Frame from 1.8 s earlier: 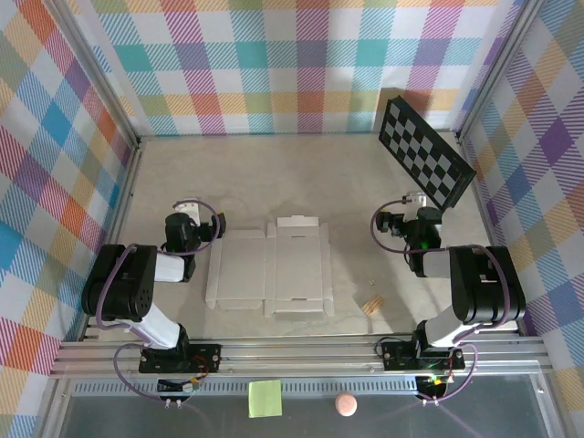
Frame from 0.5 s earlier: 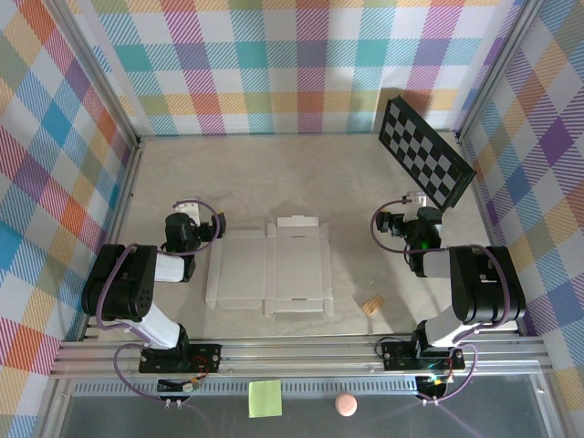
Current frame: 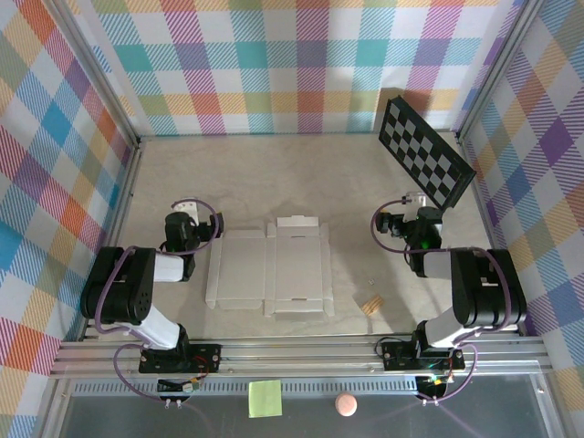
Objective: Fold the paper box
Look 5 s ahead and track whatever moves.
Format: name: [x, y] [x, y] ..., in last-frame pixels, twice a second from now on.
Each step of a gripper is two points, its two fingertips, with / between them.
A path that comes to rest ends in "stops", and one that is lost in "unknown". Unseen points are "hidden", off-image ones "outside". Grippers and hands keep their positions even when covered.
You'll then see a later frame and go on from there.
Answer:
white paper box: [271, 267] [271, 267] [271, 267] [271, 267] [271, 267] [272, 267] [278, 257] [281, 245] [278, 235] [276, 229] [275, 225]
robot's left gripper: [185, 216]/[215, 214] [169, 198]/[198, 187] [207, 213]/[230, 201] [231, 237]/[250, 228] [242, 243]/[261, 235] [238, 246]/[259, 238] [237, 250]/[257, 242] [239, 254]/[259, 246] [240, 265]/[260, 258] [246, 270]/[266, 264] [241, 249]/[263, 244]
robot's right gripper: [384, 212]/[414, 210] [386, 202]/[416, 203] [343, 224]/[369, 228] [298, 266]/[320, 266] [274, 303]/[294, 300] [276, 306]/[296, 303] [299, 279]/[318, 281] [316, 254]/[334, 258] [308, 229]/[326, 233] [303, 218]/[320, 221] [306, 218]/[324, 222]

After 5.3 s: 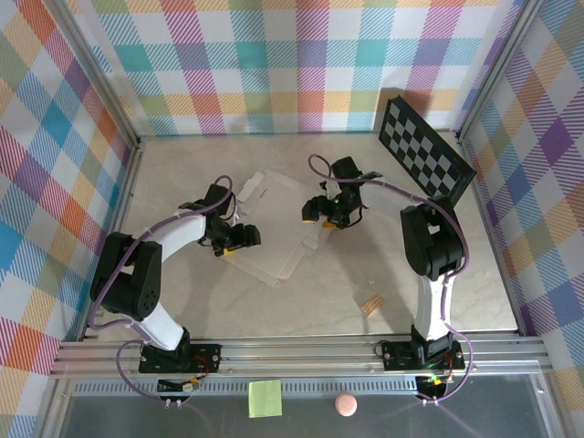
white paper box: [275, 225] [279, 231] [284, 237] [286, 240] [286, 240] [286, 240] [286, 240] [289, 244] stops
robot's left gripper: [234, 250]/[256, 245] [244, 261]/[265, 256] [265, 279]/[285, 275] [269, 284]/[289, 280] [263, 262]/[284, 257] [234, 243]/[253, 233] [230, 247]/[248, 237] [233, 250]/[250, 241] [239, 247]/[253, 239] [244, 242]/[255, 235] [262, 237]/[273, 232]
robot's right gripper: [307, 222]/[325, 225] [309, 220]/[328, 223] [313, 217]/[333, 218] [313, 217]/[333, 218] [307, 211]/[325, 214] [280, 224]/[294, 227] [273, 235]/[285, 237] [277, 240]/[288, 242] stops

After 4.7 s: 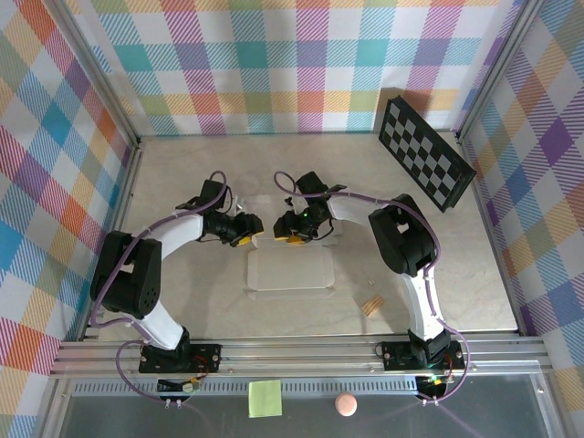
robot's left gripper: [252, 238]/[263, 232] [265, 239]/[276, 234] [267, 241]/[277, 236] [251, 220]/[262, 214] [245, 216]/[256, 209] [244, 214]/[256, 208] [244, 215]/[255, 209] [244, 209]/[256, 202] [243, 195]/[256, 189] [248, 196]/[259, 190] [252, 194]/[261, 188]
robot's right gripper: [277, 240]/[288, 242] [280, 241]/[289, 242] [283, 242]/[290, 243] [282, 205]/[291, 207] [279, 199]/[287, 202] [278, 200]/[286, 203] [281, 195]/[288, 197] stops

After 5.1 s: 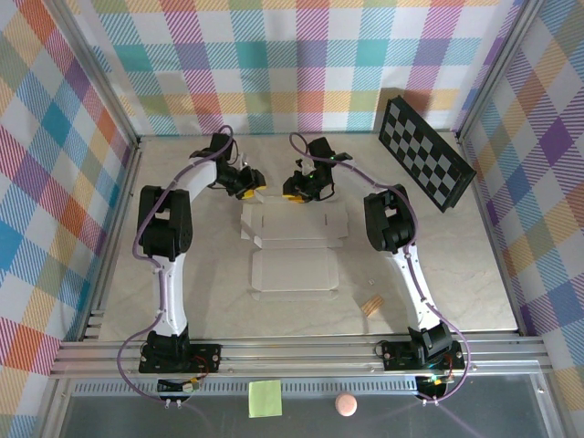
robot's left gripper: [256, 193]/[265, 188] [268, 194]/[277, 189] [272, 201]/[279, 197] [259, 194]/[270, 190] [233, 222]/[248, 217] [240, 232]/[254, 226] [247, 231]/[256, 226] [253, 228]/[260, 224] [257, 227]/[258, 227] [254, 202]/[254, 202] [246, 191]/[246, 191]
robot's right gripper: [284, 198]/[290, 200] [284, 199]/[290, 201] [286, 201]/[290, 202] [290, 203]/[295, 204] [299, 219]/[306, 220] [300, 228]/[307, 230] [299, 229]/[305, 230] [299, 228]/[304, 230] [299, 228]/[304, 230] [305, 211]/[311, 212] [318, 183]/[325, 180]

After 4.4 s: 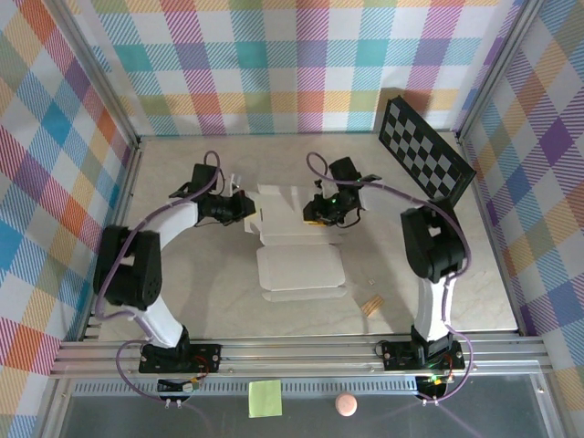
white paper box: [298, 241] [290, 245] [283, 249] [275, 254] [284, 262] [287, 262] [288, 259] [287, 252] [287, 246] [296, 249] [302, 253]
robot's left gripper: [255, 211]/[256, 211] [246, 188]/[247, 188] [239, 212]/[239, 213] [236, 241]/[236, 242] [235, 248]/[235, 249] [236, 247]/[236, 248] [224, 210]/[235, 233] [210, 179]/[228, 184] [243, 216]/[256, 214] [256, 257]/[267, 256] [266, 275]/[273, 274]
robot's right gripper: [305, 221]/[310, 223] [315, 185]/[322, 184] [318, 194]/[324, 182] [308, 223]/[309, 200] [306, 245]/[304, 234] [302, 246]/[301, 241] [301, 234]/[301, 233] [318, 188]/[318, 188] [320, 217]/[321, 218] [327, 232]/[328, 232] [322, 231]/[323, 230]

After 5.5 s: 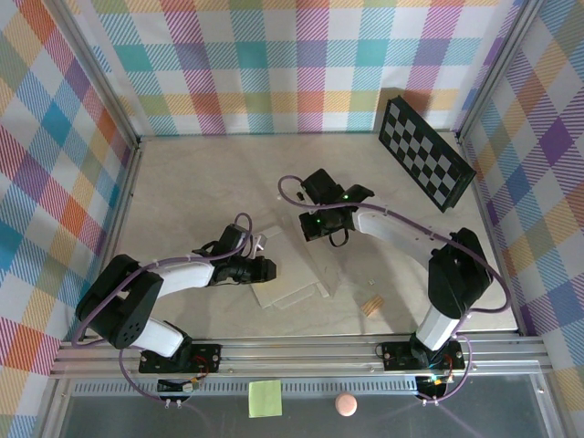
white paper box: [297, 255] [297, 255] [308, 262] [306, 270] [305, 277] [305, 276] [304, 272] [302, 266] stops
robot's left gripper: [270, 275]/[276, 274] [261, 259]/[271, 260] [237, 237]/[252, 241] [242, 238]/[260, 247] [250, 235]/[259, 242] [264, 243]/[264, 244] [273, 241]/[275, 242] [271, 239]/[277, 243] [255, 235]/[268, 242] [248, 213]/[264, 215] [265, 218]/[273, 217]
robot's right gripper: [309, 231]/[310, 230] [311, 229]/[312, 229] [313, 231]/[314, 230] [312, 239]/[313, 238] [311, 244]/[311, 243] [312, 242]/[312, 241] [310, 238]/[310, 237] [307, 236]/[307, 235] stops

